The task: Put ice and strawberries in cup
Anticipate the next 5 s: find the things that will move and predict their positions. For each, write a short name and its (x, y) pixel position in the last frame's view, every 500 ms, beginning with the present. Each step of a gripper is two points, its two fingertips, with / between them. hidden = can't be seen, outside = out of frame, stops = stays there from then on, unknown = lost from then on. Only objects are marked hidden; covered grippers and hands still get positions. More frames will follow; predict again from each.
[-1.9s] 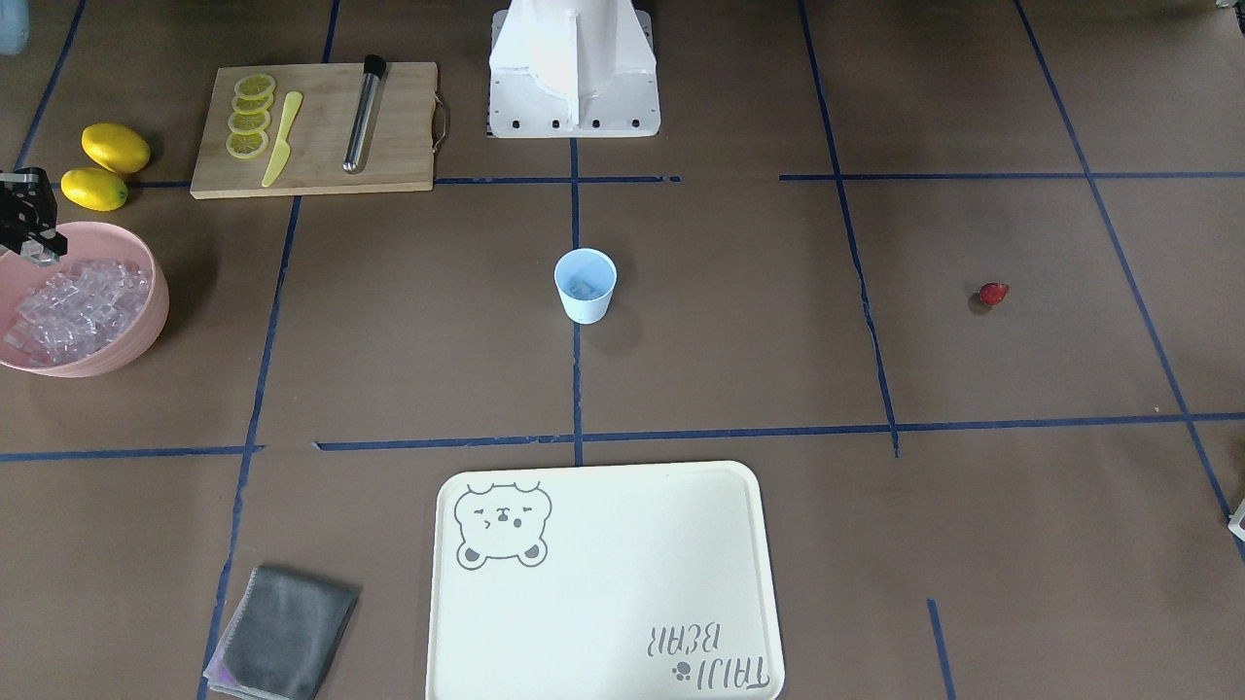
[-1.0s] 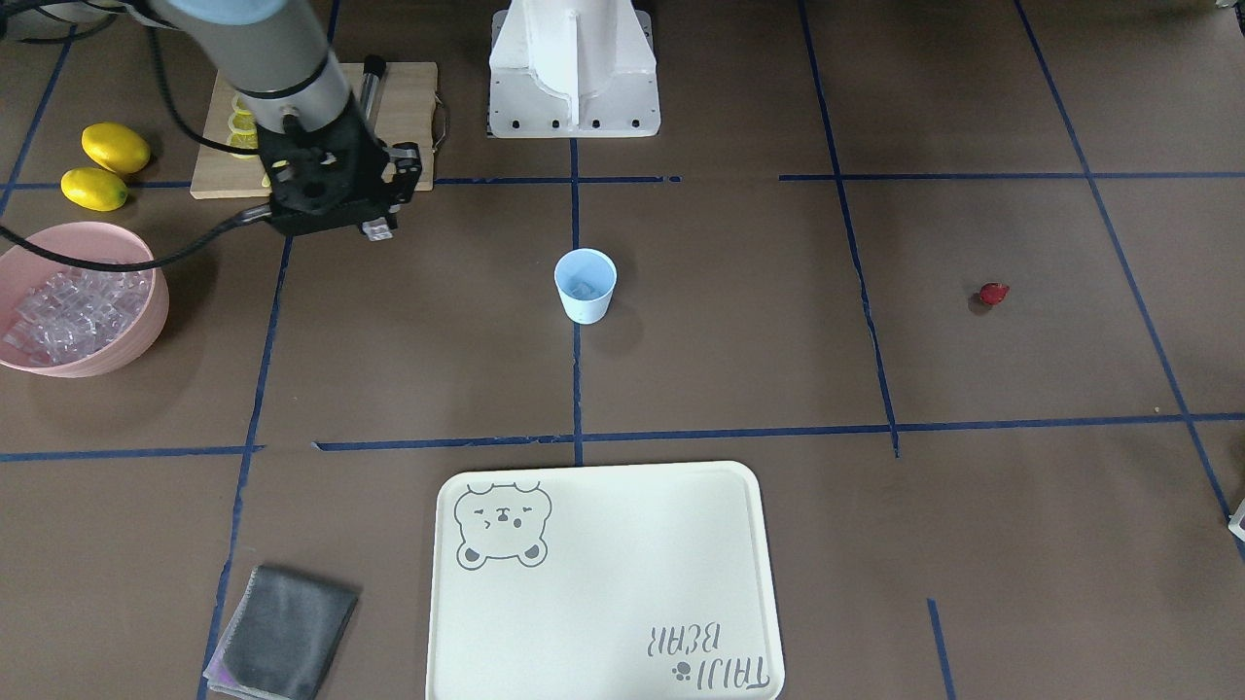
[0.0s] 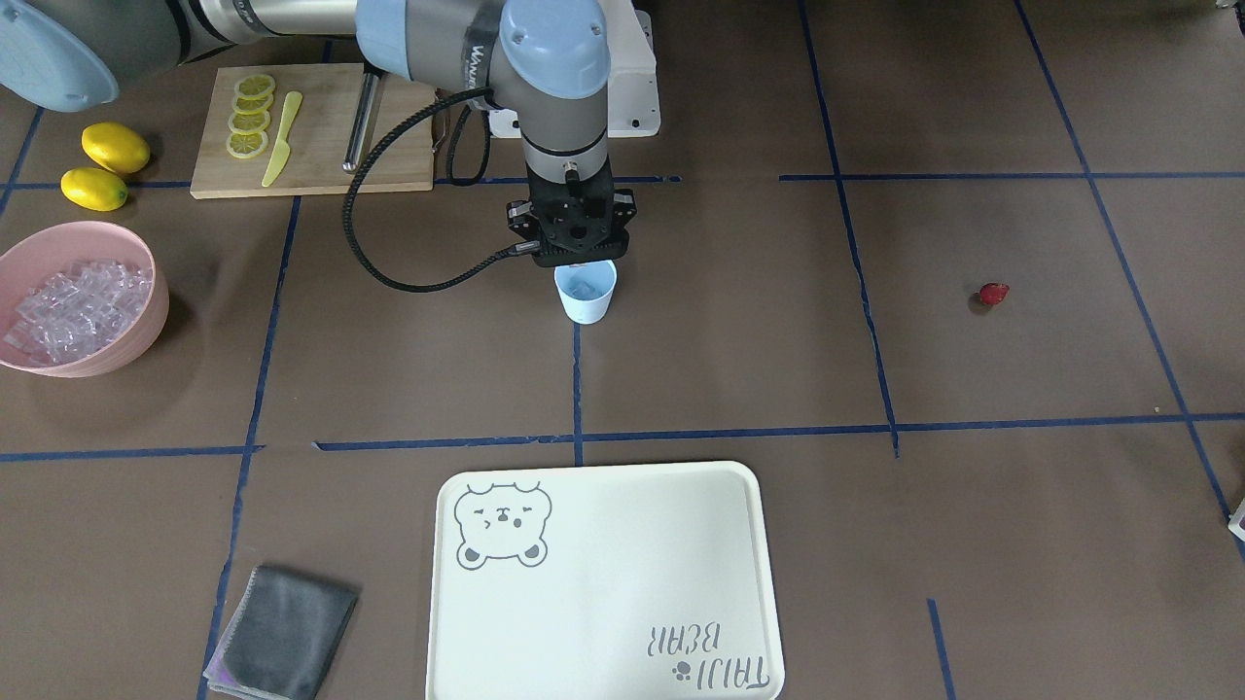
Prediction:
robot's left gripper: outside outside outside outside outside outside/(1206, 251) (1173, 253)/(1108, 262) (1098, 265)/(1037, 277) (1045, 270)/(986, 282) (1026, 288)/(968, 299) (1020, 295)/(963, 307)
robot's right gripper: (585, 253)/(566, 255) (600, 262)/(582, 264) (601, 265)/(581, 267) (608, 264)/(570, 268) (615, 261)/(565, 267) (559, 260)/(478, 269) (392, 276)/(300, 292) (233, 302)/(130, 325) (137, 308)/(28, 332) (110, 309)/outside (105, 310)/outside

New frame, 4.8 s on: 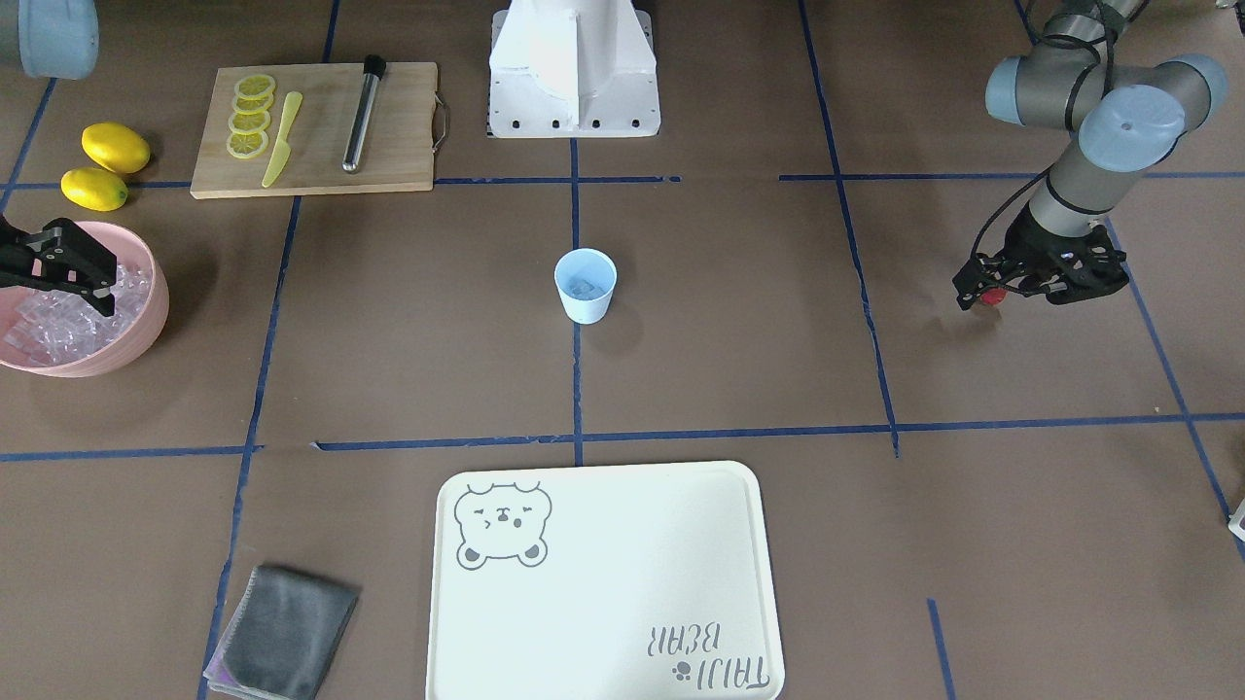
red strawberry: (992, 294) (992, 294) (992, 294) (991, 287) (989, 275) (986, 262) (979, 248) (899, 250) (802, 251) (706, 253) hidden
robot's left gripper: (1021, 294)/(963, 306) (1019, 295)/(963, 306) (1020, 292)/(966, 303) (1016, 293)/(970, 303) (1003, 295)/(982, 300) (991, 264)/(973, 267) (984, 247)/(965, 251) (913, 252)/(891, 257) (810, 256)/(788, 260) (711, 252)/(689, 256) (646, 252)/(624, 256)
robot's right gripper: (107, 309)/outside (104, 310)/outside (103, 310)/outside (103, 309)/outside (103, 309)/outside (98, 307)/outside (25, 302)/outside outside outside outside outside

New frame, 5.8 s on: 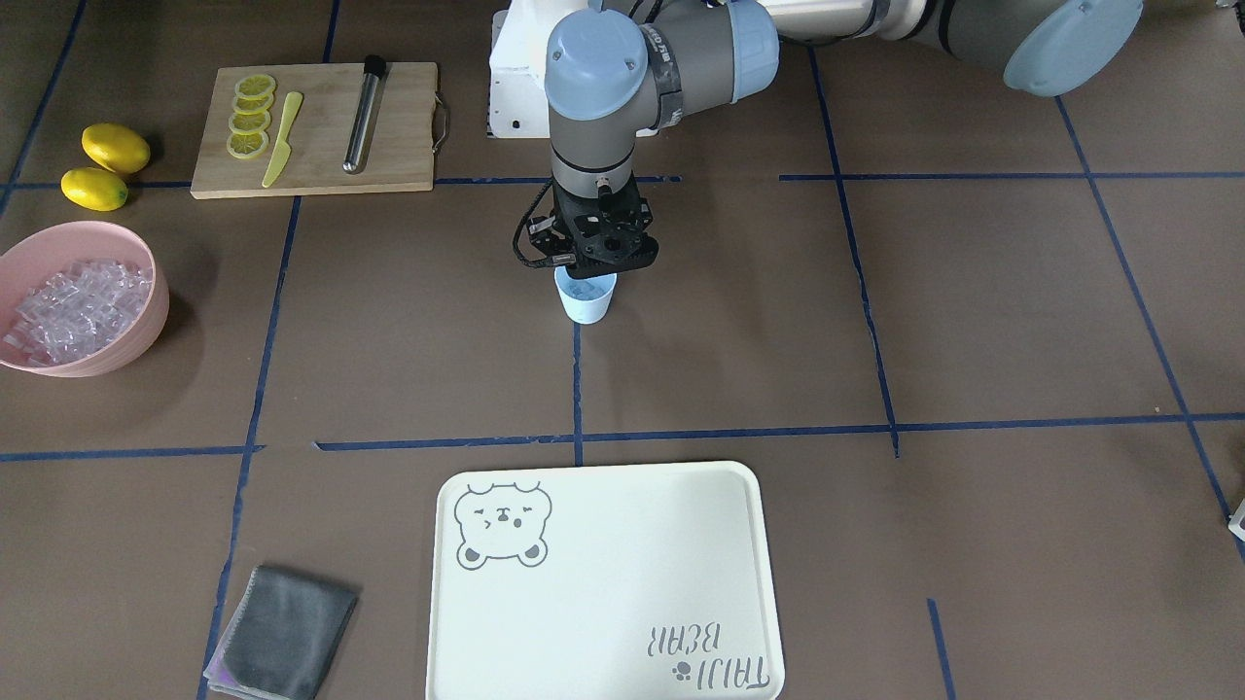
robot's left gripper: (599, 263)/(577, 267) (596, 265)/(572, 270) (619, 256)/(550, 268) (646, 265)/(575, 276) (731, 271)/(657, 280) (868, 274)/(787, 278) (1079, 291)/(989, 289) outside/(1213, 286) outside outside outside

